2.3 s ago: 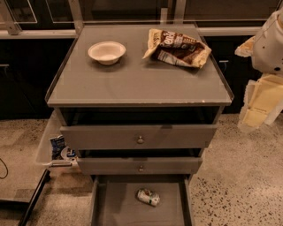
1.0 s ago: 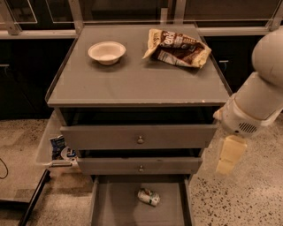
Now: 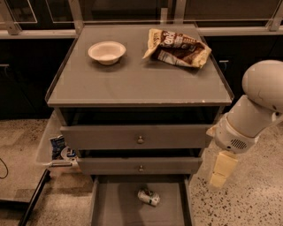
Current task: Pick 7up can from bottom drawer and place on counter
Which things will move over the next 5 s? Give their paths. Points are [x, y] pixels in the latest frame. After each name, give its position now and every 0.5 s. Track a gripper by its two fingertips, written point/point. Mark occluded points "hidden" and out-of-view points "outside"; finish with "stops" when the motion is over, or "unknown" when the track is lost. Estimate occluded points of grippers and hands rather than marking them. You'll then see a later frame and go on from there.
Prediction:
robot gripper: [207, 132]/[213, 189] [193, 145]/[195, 199] [184, 153]/[186, 204] [183, 154]/[184, 206] [183, 156]/[181, 209] [181, 156]/[177, 208] [181, 156]/[176, 208] [178, 165]/[171, 214] [175, 174]/[166, 221] [171, 181]/[161, 224] [168, 181]/[159, 224]

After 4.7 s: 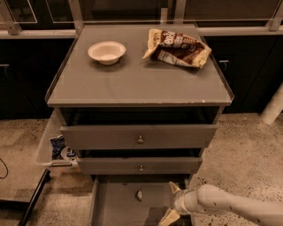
robot gripper: [169, 182]/[160, 224] [167, 181]/[159, 224] [165, 182]/[157, 224] [162, 182]/[154, 222] [159, 181]/[152, 220] [157, 180]/[151, 218] [154, 181]/[149, 218] [152, 183]/[148, 216] [149, 189]/[146, 208] [149, 189]/[146, 206] [149, 189]/[146, 204]

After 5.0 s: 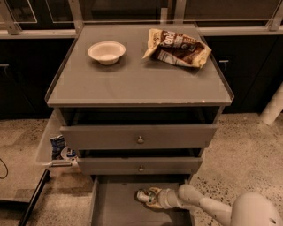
silver and green 7up can: [148, 197] [148, 199] [151, 199] [157, 195] [164, 188] [170, 180] [171, 179] [168, 181] [171, 171] [177, 155] [183, 139]
robot gripper: [149, 189]/[146, 204] [150, 191]/[147, 207] [153, 190]/[149, 207] [159, 186]/[156, 204] [165, 179]/[162, 198] [171, 171]/[168, 190] [172, 169]/[169, 189] [168, 169]/[167, 192] [171, 158]/[170, 183] [177, 142]/[176, 168] [183, 126]/[182, 154]

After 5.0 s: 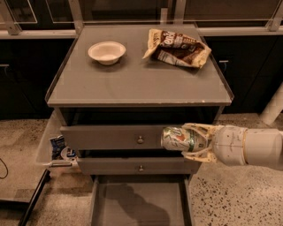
silver and green 7up can: [183, 139] [181, 115] [179, 91] [177, 71] [173, 61] [172, 62] [171, 63] [170, 69] [170, 70] stops
robot gripper: [183, 126]/[182, 154] [181, 102]/[180, 130] [179, 77]/[178, 106] [177, 58]/[176, 86] [175, 49]/[172, 73] [173, 50]/[170, 73] [172, 52]/[168, 72] [171, 58]/[166, 77] [170, 59]/[166, 78] [170, 59]/[165, 78] [174, 53]/[166, 85]

